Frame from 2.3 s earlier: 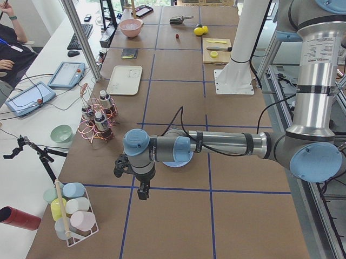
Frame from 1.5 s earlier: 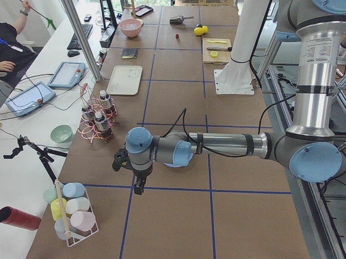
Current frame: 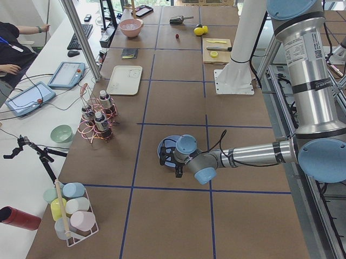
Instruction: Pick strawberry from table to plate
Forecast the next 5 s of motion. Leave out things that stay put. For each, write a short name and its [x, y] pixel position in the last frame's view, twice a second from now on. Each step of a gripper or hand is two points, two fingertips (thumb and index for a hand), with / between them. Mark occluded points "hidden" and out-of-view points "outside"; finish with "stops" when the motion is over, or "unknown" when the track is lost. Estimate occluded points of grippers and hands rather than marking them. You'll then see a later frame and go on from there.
blue plate: [175, 151] [175, 151] [175, 151] [175, 151] [176, 150] [167, 137] [156, 120] [149, 97] [155, 86] [167, 83] [177, 80]
human hand (resting) on the left: [21, 68]/[18, 71] [21, 69]/[19, 72] [22, 69]/[20, 73] [23, 70]/[21, 75] [24, 72]/[21, 76] stops
human hand (holding a reacher stick) on the right: [47, 26]/[49, 26] [45, 27]/[47, 28] [43, 28]/[46, 29] [43, 28]/[46, 28] [43, 28]/[45, 28] [42, 27]/[45, 28] [42, 27]/[45, 28] [42, 27]/[45, 28] [43, 29]/[46, 30] [44, 32]/[47, 33] [45, 35]/[48, 36]
robot's left gripper: [177, 173]/[177, 158] [177, 173]/[177, 160] [177, 172]/[177, 164] [177, 170]/[177, 165] [177, 168]/[177, 165] [177, 159]/[177, 158] [160, 136]/[160, 135] [149, 106]/[149, 105] [169, 88]/[168, 88] [180, 85]/[180, 84] [183, 87]/[182, 85]
robot's right gripper: [167, 0]/outside [167, 0]/outside [167, 0]/outside [167, 0]/outside [167, 0]/outside outside [167, 1]/outside [167, 5]/[167, 1] [166, 10]/[167, 7] [166, 15]/[167, 11] [166, 16]/[167, 12]

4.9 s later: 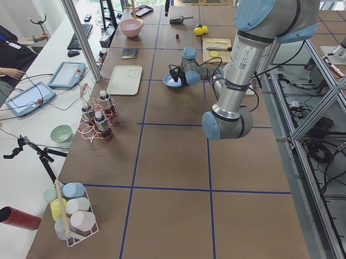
red strawberry: [177, 36] hidden hidden hidden hidden hidden hidden hidden hidden hidden [173, 54]
robot's left gripper: [183, 86]/[182, 85] [182, 84]/[177, 75] [169, 79]/[164, 68] [165, 80]/[161, 68] [165, 80]/[161, 69] [165, 80]/[160, 68] [165, 80]/[160, 68] [165, 80]/[160, 68] [163, 78]/[158, 66] [155, 82]/[152, 70] [147, 94]/[148, 82]
robot's right gripper: [166, 15]/[167, 12] [169, 18]/[169, 14] [173, 25]/[173, 20] [175, 31]/[175, 27] [176, 35]/[176, 31] [176, 37]/[176, 33] [176, 37]/[176, 34] [176, 36]/[176, 35] [175, 34]/[175, 33] [169, 33]/[168, 31] [169, 44]/[169, 43]

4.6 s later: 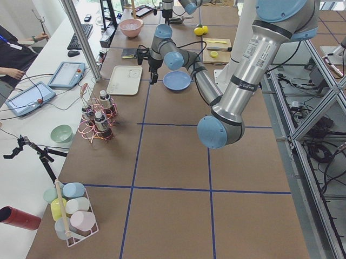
red strawberry: hidden [173, 54] hidden hidden hidden hidden hidden hidden [176, 81] stops
human hand (holding a reacher stick) on the right: [44, 34]/[48, 36] [44, 34]/[48, 36] [43, 35]/[47, 37] [43, 36]/[47, 38] [42, 37]/[46, 39] [42, 37]/[45, 39] [42, 38]/[46, 40] [42, 39]/[46, 42] [41, 40]/[45, 42] [41, 38]/[45, 40] [42, 36]/[44, 38]
robot's left gripper: [152, 84]/[151, 72] [146, 99]/[148, 88] [138, 115]/[144, 104] [136, 120]/[142, 109] [136, 122]/[143, 111] [136, 123]/[143, 111] [136, 123]/[142, 112] [136, 123]/[142, 112] [136, 129]/[143, 117] [129, 159]/[138, 145] [133, 187]/[143, 169]
robot's right gripper: [167, 34]/[167, 33] [171, 50]/[171, 48] [176, 68]/[176, 66] [177, 76]/[177, 74] [177, 77]/[177, 75] [175, 80]/[175, 77] [175, 80]/[175, 78] [174, 80]/[174, 73] [168, 62]/[168, 55] [163, 38]/[162, 32] [168, 14]/[166, 9]

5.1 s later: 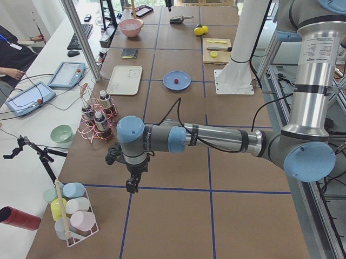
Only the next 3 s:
human hand (holding a reacher stick) on the right: [42, 36]/[44, 37] [43, 34]/[46, 35] [44, 33]/[47, 34] [45, 34]/[49, 35] stops
robot's left gripper: [136, 190]/[145, 171] [152, 198]/[157, 179] stops
robot's right gripper: [170, 11]/[167, 7] [173, 5]/[171, 1] [173, 3]/outside [177, 1]/outside stops

